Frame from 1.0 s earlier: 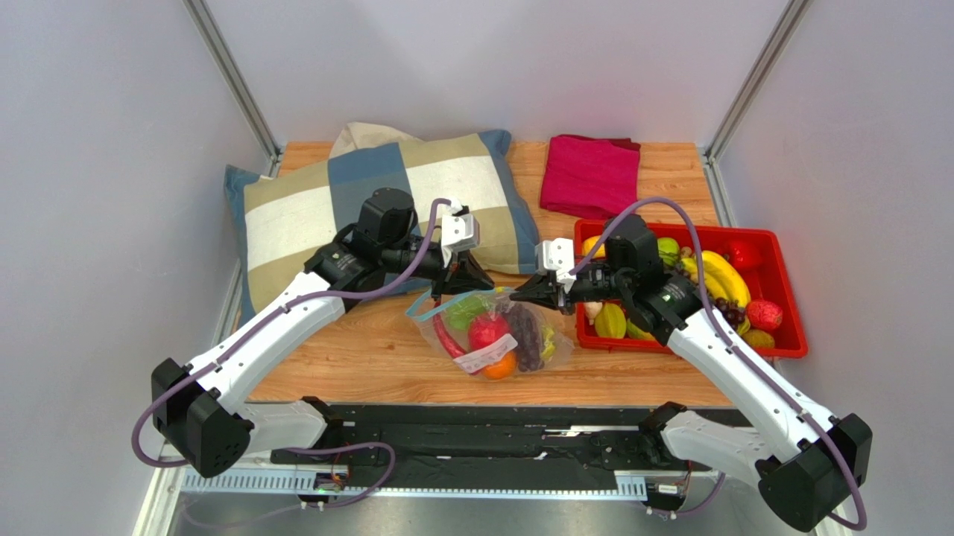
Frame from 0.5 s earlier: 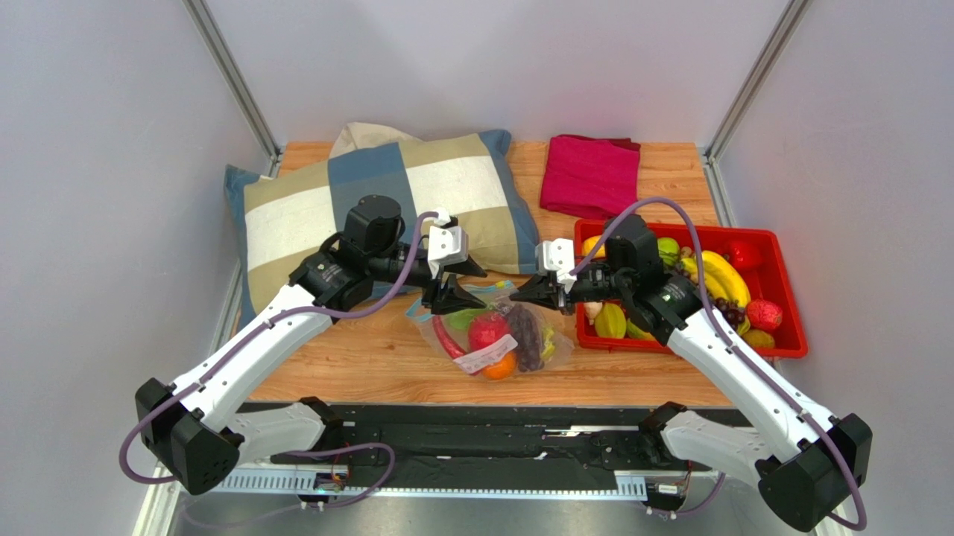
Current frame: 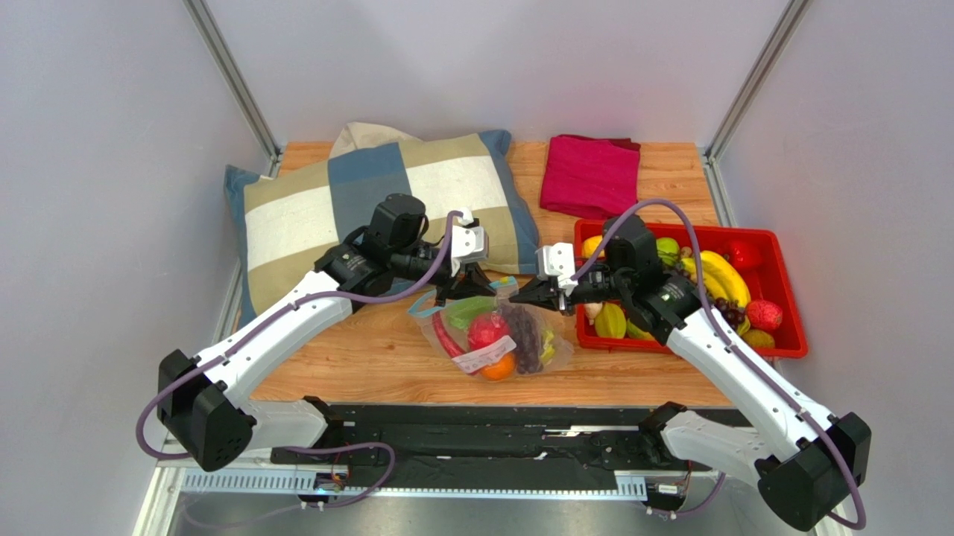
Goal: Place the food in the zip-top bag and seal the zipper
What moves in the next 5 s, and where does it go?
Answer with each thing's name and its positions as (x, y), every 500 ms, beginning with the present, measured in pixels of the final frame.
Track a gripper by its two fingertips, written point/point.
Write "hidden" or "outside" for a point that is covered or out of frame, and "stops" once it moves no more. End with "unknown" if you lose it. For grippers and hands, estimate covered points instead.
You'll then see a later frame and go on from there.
robot's left gripper: (496, 292)/(496, 292) (496, 298)/(496, 298) (500, 282)/(500, 293) (506, 283)/(506, 299) (511, 290)/(511, 290) (500, 296)/(500, 296) (465, 304)/(465, 304) (428, 321)/(428, 322) (464, 273)/(467, 297) (482, 289)/(483, 294) (473, 297)/(473, 297)
robot's right gripper: (508, 300)/(508, 299) (505, 297)/(505, 297) (505, 296)/(505, 296) (505, 294)/(505, 294) (506, 295)/(506, 295) (507, 295)/(507, 295) (513, 285)/(513, 285) (527, 274)/(527, 274) (524, 282)/(524, 282) stops

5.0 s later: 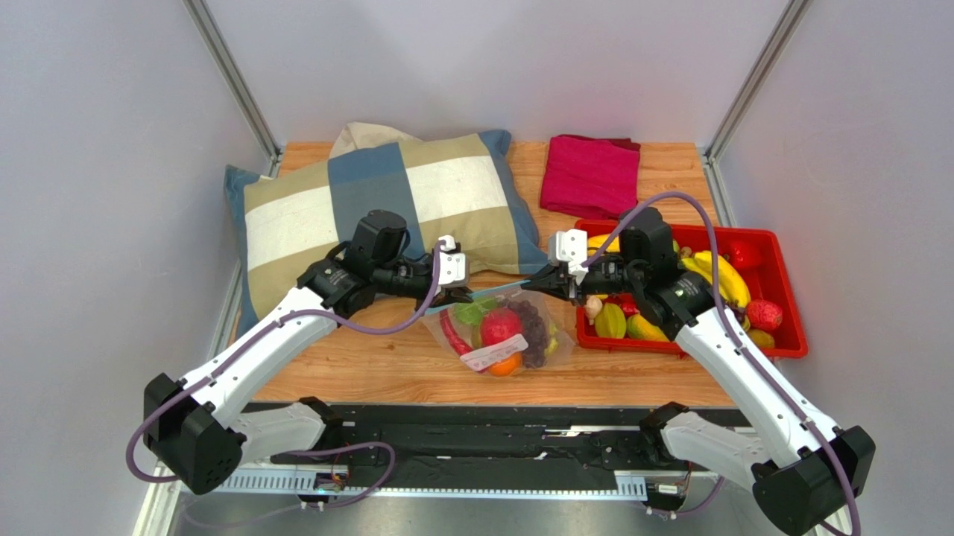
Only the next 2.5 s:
clear zip-top bag of toy food: (501, 328) (494, 328) (486, 329) (471, 330) (470, 307) (471, 278)
robot's left gripper: (471, 297)/(471, 297) (431, 311)/(431, 311) (407, 320)/(407, 320) (398, 315)/(398, 315) (407, 265)/(407, 265) (389, 212)/(413, 242)
robot's right gripper: (522, 284)/(522, 284) (524, 282)/(524, 282) (528, 283)/(528, 283) (529, 300)/(529, 300) (528, 257)/(528, 257) (531, 233)/(556, 217)

